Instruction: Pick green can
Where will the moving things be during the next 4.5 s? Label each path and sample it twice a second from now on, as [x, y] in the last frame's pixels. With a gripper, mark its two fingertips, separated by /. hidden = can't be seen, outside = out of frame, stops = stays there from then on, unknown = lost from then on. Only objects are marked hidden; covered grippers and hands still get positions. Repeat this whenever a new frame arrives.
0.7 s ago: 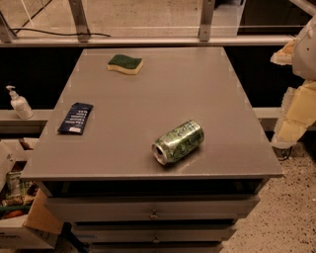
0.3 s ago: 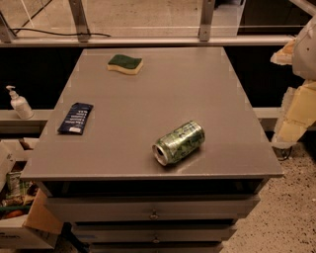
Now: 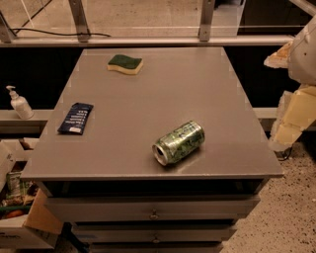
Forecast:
green can: [178, 143] [178, 143] [178, 143] [178, 143] [178, 143] [178, 143] [178, 142] [175, 140] [170, 137] [159, 122]
robot gripper: [264, 63]/[273, 149] [233, 73]/[251, 156] [211, 85]/[234, 166] [193, 97]/[220, 176] [175, 109]/[206, 186] [163, 114]/[191, 183] [158, 124]/[176, 172] [154, 130]/[166, 163] [149, 126]/[160, 160] [135, 110]/[148, 146]

